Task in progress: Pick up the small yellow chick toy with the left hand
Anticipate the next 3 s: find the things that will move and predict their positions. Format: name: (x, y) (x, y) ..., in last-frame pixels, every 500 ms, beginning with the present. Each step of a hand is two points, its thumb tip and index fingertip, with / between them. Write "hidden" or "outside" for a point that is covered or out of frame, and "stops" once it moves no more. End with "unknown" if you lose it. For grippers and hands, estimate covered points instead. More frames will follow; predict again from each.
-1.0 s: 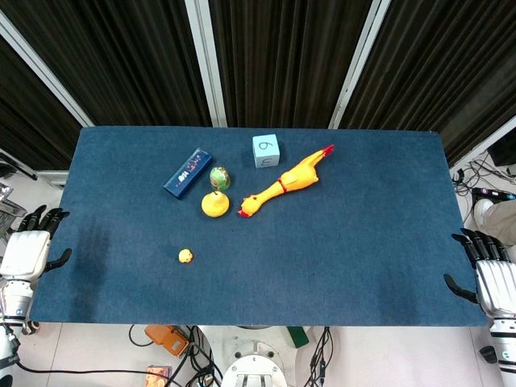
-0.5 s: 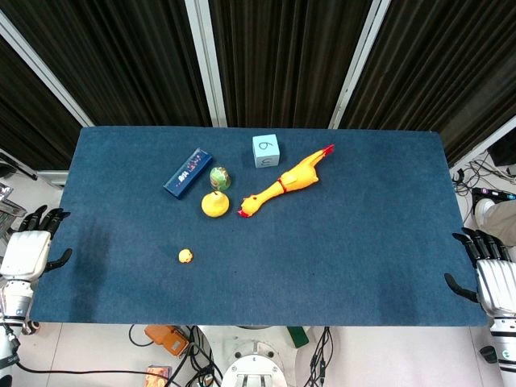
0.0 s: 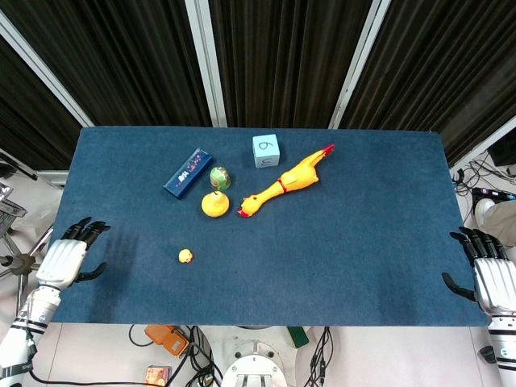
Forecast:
small yellow chick toy: (185, 256) (185, 256) (185, 256) (185, 256) (185, 256) (183, 258) (177, 246)
left hand: (106, 264)/(110, 227) (149, 268)/(160, 234) (166, 271)/(178, 242) (179, 272)/(191, 249) (185, 268)/(192, 250) (182, 265)/(189, 254) (176, 253)/(181, 240)

